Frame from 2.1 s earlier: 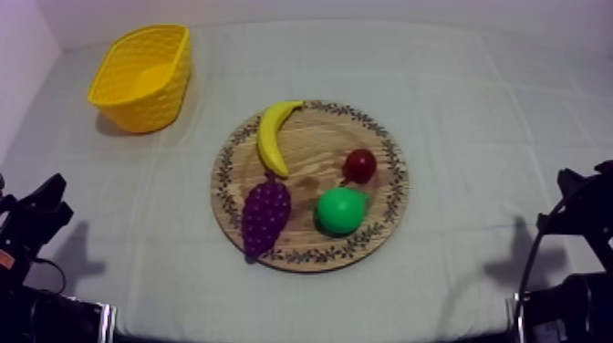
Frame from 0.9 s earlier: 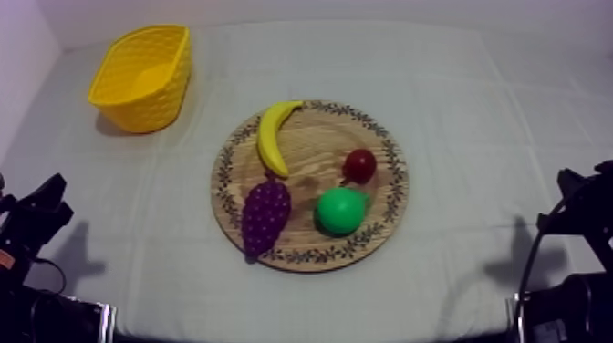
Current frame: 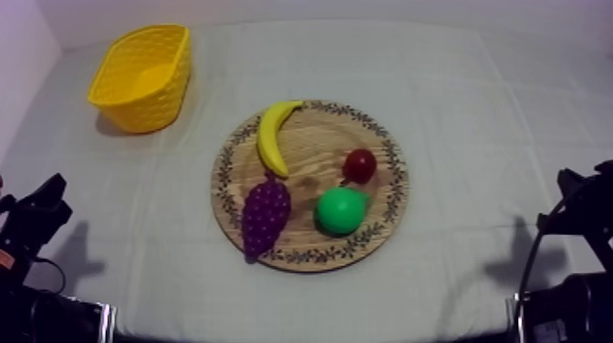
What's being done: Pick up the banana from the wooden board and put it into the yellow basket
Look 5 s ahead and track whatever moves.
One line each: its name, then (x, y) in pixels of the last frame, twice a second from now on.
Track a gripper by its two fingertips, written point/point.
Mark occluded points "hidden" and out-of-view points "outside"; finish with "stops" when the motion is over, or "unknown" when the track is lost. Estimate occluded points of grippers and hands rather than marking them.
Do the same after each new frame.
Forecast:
robot's left gripper: (63, 180)/(63, 180) (63, 180)/(63, 180) (63, 181)/(63, 181) (73, 176)/(73, 176) (93, 108)/(93, 108) (192, 67)/(192, 67) (242, 101)/(242, 101) (227, 114)/(270, 111) (231, 127)/(278, 125) (240, 133)/(283, 131) (254, 135)/(291, 135)

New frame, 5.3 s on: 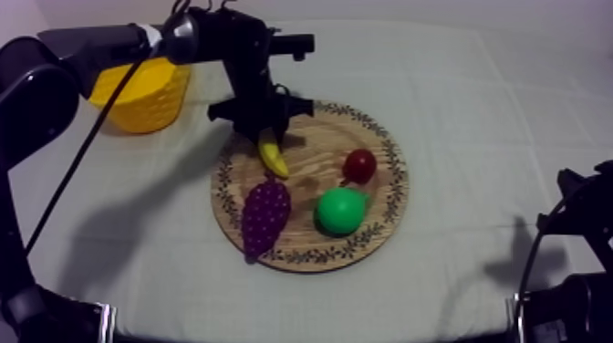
yellow banana: (271, 137) (241, 77) (185, 26) (127, 40) (130, 62) (139, 77) (144, 86) stops
robot's left gripper: (258, 141)/(283, 142) (250, 116)/(272, 118) (160, 22)/(184, 17) (115, 56)/(135, 50) (125, 74)/(144, 69) (130, 80)/(153, 75) (134, 66)/(155, 64) (126, 74)/(128, 74) (90, 148)/(90, 148) (75, 191)/(75, 191) (74, 183)/(74, 183)

